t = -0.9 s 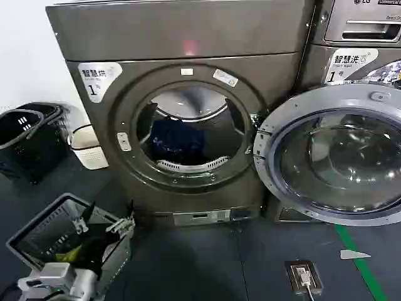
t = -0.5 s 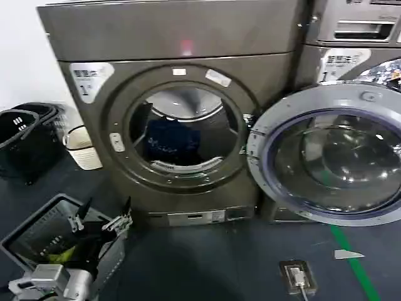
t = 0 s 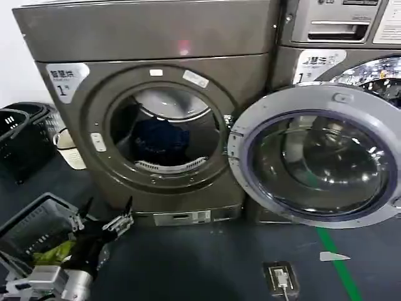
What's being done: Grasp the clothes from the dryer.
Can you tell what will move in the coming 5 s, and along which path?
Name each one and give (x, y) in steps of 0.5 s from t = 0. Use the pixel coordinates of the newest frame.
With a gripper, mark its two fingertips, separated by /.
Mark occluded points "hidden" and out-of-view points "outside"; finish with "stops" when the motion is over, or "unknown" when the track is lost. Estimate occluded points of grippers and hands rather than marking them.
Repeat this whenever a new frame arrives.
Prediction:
dark blue garment: (161, 141) (155, 142) (152, 149) (149, 159) (147, 168) (143, 181) (142, 189) stops
left gripper: (92, 198)/(132, 196) (94, 193)/(133, 194) (99, 193)/(136, 194) (98, 193)/(135, 194) (97, 193)/(134, 194) (96, 193)/(133, 194) (102, 186)/(138, 188) (115, 172)/(146, 175) (122, 166)/(152, 169) (130, 159)/(158, 162) (133, 163)/(158, 166)

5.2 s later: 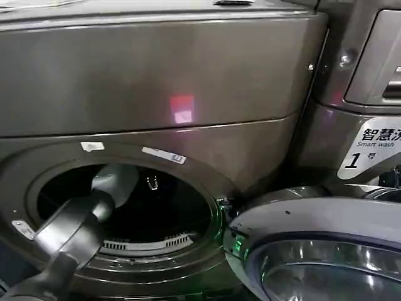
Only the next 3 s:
dark blue garment: (142, 189) (142, 189) (147, 188) (152, 186) (155, 190) (157, 195) (157, 196)
left gripper: (132, 167)/(157, 169) (145, 169)/(150, 170) (146, 166)/(150, 167) (147, 164)/(151, 164) (145, 163)/(149, 164) stops

